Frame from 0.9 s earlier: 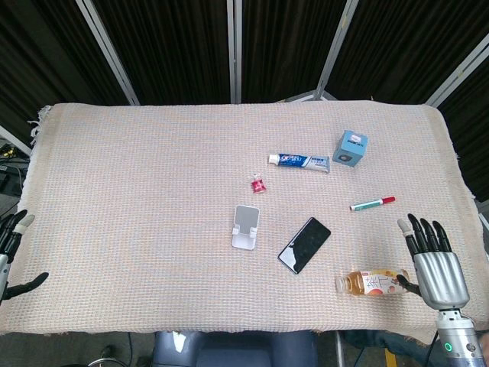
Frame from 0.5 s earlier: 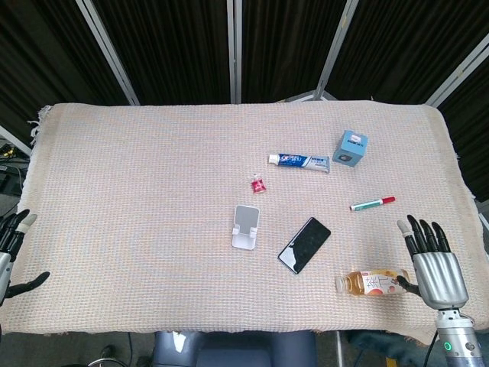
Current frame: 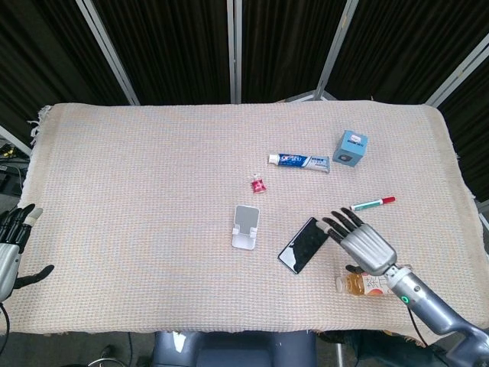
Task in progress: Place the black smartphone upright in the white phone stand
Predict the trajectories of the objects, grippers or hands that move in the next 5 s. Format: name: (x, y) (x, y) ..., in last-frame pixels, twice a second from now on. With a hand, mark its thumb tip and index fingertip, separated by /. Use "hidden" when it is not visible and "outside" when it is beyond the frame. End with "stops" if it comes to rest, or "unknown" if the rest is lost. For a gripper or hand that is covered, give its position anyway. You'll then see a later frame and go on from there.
black smartphone: (304, 245) (304, 245) (304, 245) (305, 243) (302, 230) (277, 201) (252, 196) (246, 203) (250, 205) stops
left robot hand: (53, 267)/(41, 209) (52, 264)/(41, 208) (51, 263)/(41, 207) (52, 263)/(42, 206) (50, 263)/(38, 206) (44, 260)/(30, 204) stops
right robot hand: (347, 267)/(317, 223) (320, 266)/(289, 242) (313, 260)/(283, 245) (312, 257)/(283, 243) (310, 245)/(281, 234) (287, 215)/(256, 210) (266, 205)/(233, 205) (260, 208)/(227, 209) (265, 210)/(232, 209) (265, 214)/(233, 210) (268, 214)/(234, 210)

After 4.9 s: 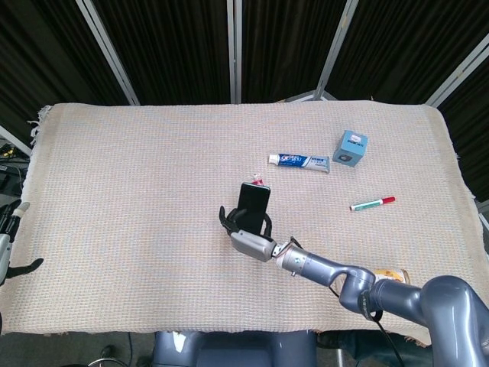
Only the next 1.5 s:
left robot hand: (43, 260)/(28, 203) (44, 260)/(30, 203) (46, 261)/(33, 204) (52, 264)/(38, 207)
right robot hand: (265, 215)/(233, 211) (277, 210)/(236, 208) (302, 210)/(260, 201) (362, 226)/(345, 184)

